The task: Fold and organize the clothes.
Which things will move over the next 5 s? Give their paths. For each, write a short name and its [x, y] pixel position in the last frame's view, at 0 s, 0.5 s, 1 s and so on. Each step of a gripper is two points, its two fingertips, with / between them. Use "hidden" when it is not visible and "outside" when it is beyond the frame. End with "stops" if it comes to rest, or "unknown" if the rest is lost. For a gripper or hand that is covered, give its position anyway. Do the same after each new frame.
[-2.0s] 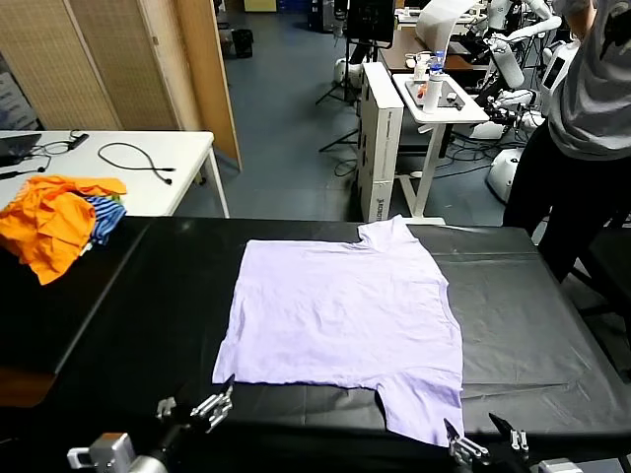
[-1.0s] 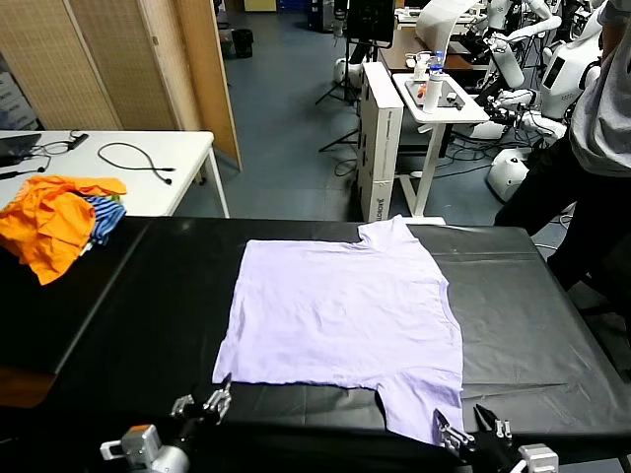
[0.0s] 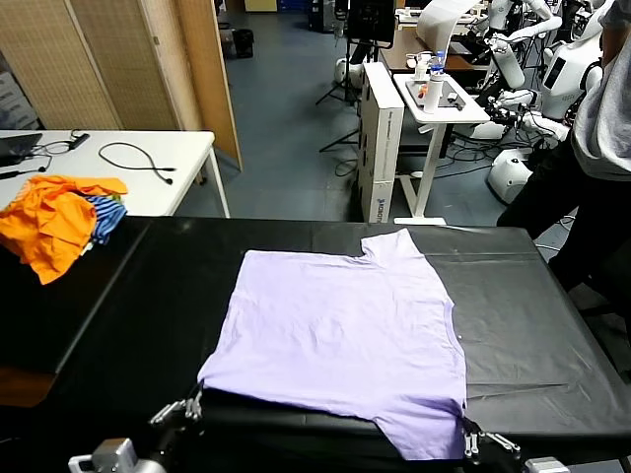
lavender T-shirt: [347, 338] [346, 315] [344, 308] [343, 305] [343, 304] [342, 304] [339, 305] [323, 321] [311, 334] [308, 338] [308, 338]
robot's left gripper: [206, 380]/[210, 379] [211, 339]/[215, 338] [220, 323]/[224, 323] [221, 312]/[224, 312] [208, 318]/[237, 316] [201, 342]/[238, 338] [213, 346]/[227, 345] [196, 362]/[200, 361] [176, 394]/[182, 393] [154, 371]/[199, 362] [192, 291]/[228, 285]
robot's right gripper: [454, 397]/[449, 397] [448, 342]/[445, 342] [439, 323]/[436, 323] [433, 309]/[430, 309] [455, 325]/[417, 328] [468, 347]/[429, 351] [444, 355]/[440, 355] [440, 371]/[436, 372] [438, 396]/[422, 401] [442, 346]/[401, 357] [437, 266]/[400, 272]

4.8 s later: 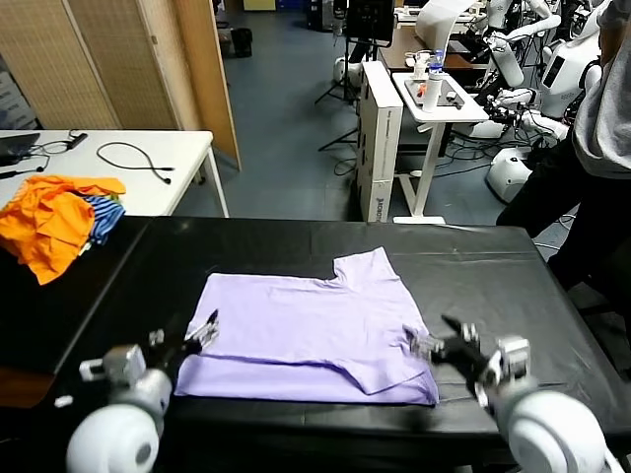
lavender T-shirt: [308, 338] [308, 338] [308, 338] [308, 338] [310, 338] [313, 338] [313, 337] [313, 335] [312, 340] [312, 353] [312, 354]
robot's left gripper: [182, 315]/[222, 309] [200, 271]/[232, 265] [204, 274]/[236, 269] [206, 281]/[237, 276] [206, 279]/[236, 273] [214, 282]/[227, 280] [224, 278]/[228, 278] [213, 267]/[217, 266] [204, 276]/[208, 276] [202, 299]/[206, 299] [194, 326]/[199, 326]
robot's right gripper: [443, 289]/[404, 296] [426, 255]/[392, 260] [417, 257]/[385, 262] [411, 262]/[379, 267] [410, 264]/[380, 269] [396, 266]/[388, 268] [398, 264]/[395, 264] [407, 261]/[404, 261] [418, 273]/[414, 274] [420, 311]/[416, 312] [421, 345]/[418, 346]

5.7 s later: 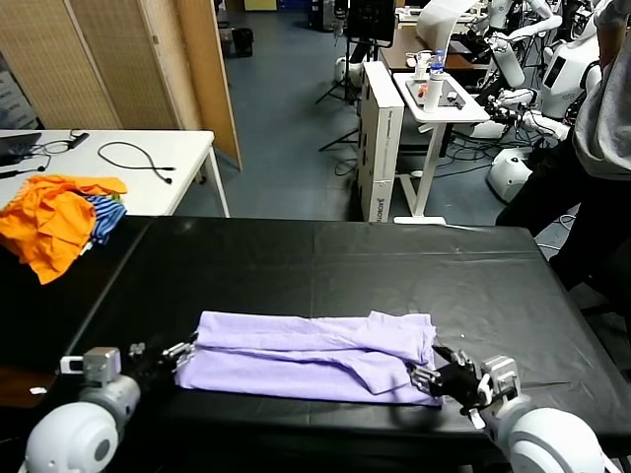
lavender T-shirt: [313, 357] [313, 357] [313, 357] [313, 357] [309, 356] [304, 355] [304, 355] [303, 355] [300, 355] [287, 353] [246, 346]
robot's left gripper: [167, 334]/[200, 334] [184, 315]/[219, 311] [187, 316]/[221, 310] [194, 318]/[225, 312] [203, 319]/[206, 318] [187, 318]/[197, 316] [158, 337]/[194, 330] [167, 351]/[204, 344] [178, 350]/[205, 345] [185, 343]/[189, 343] [133, 310]/[138, 311]
robot's right gripper: [433, 339]/[401, 351] [451, 316]/[414, 318] [447, 317]/[411, 314] [437, 316]/[414, 314] [422, 309]/[419, 309] [425, 303]/[404, 303] [446, 306]/[409, 307] stops

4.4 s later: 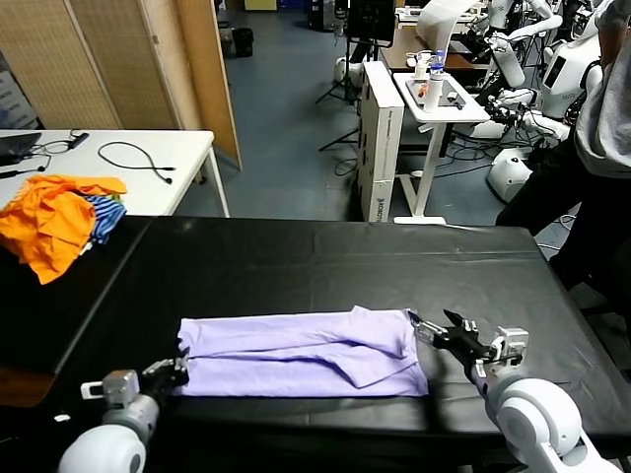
lavender T-shirt: [298, 355] [242, 346] [263, 346] [284, 346] [290, 349] stops
robot's left gripper: [190, 348]/[195, 347] [134, 315]/[140, 316] [199, 311]/[204, 312] [276, 317]/[280, 317] [305, 328]/[310, 329] [320, 331]/[324, 332] [305, 330]/[340, 334] [247, 316]/[286, 317] [236, 316]/[275, 317] [224, 311]/[261, 310] [225, 333]/[258, 327]
robot's right gripper: [444, 308]/[407, 309] [445, 308]/[408, 309] [451, 305]/[413, 308] [448, 322]/[409, 326] [443, 328]/[404, 332] [437, 328]/[398, 333] [410, 327]/[373, 339] [373, 339]/[338, 358] [378, 352]/[343, 370] [386, 333]/[349, 347] [427, 321]/[389, 327]

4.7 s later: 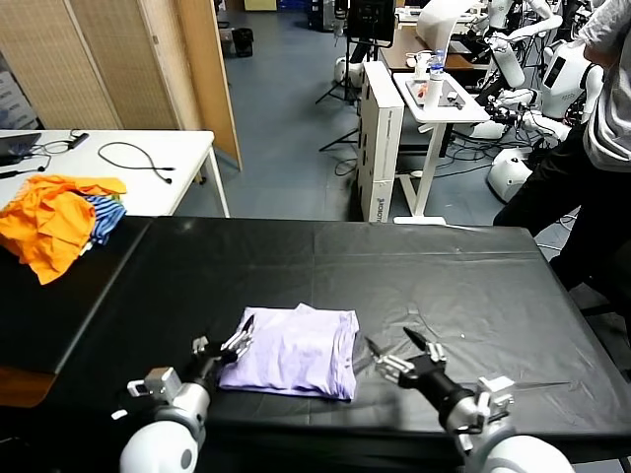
lavender T-shirt: [292, 352] [292, 352] [292, 352] [255, 347] [219, 342] [200, 333] [194, 322] [245, 342] [258, 348] [258, 348] [269, 345]
robot's left gripper: [223, 320]/[257, 315] [225, 338]/[258, 330] [227, 343]/[257, 333] [238, 340]/[253, 334] [207, 328]/[212, 327] [101, 294]/[107, 295] [170, 301]/[176, 301] [301, 327]/[306, 327] [259, 306]/[300, 312] [235, 305]/[276, 311] [225, 308]/[267, 313]
robot's right gripper: [399, 328]/[361, 339] [431, 318]/[392, 324] [432, 319]/[393, 325] [430, 320]/[391, 326] [429, 321]/[390, 328] [423, 324]/[385, 330] [424, 327]/[385, 334] [415, 332]/[377, 339] [378, 345]/[345, 348] [344, 350]/[313, 353] [322, 350]/[316, 351]

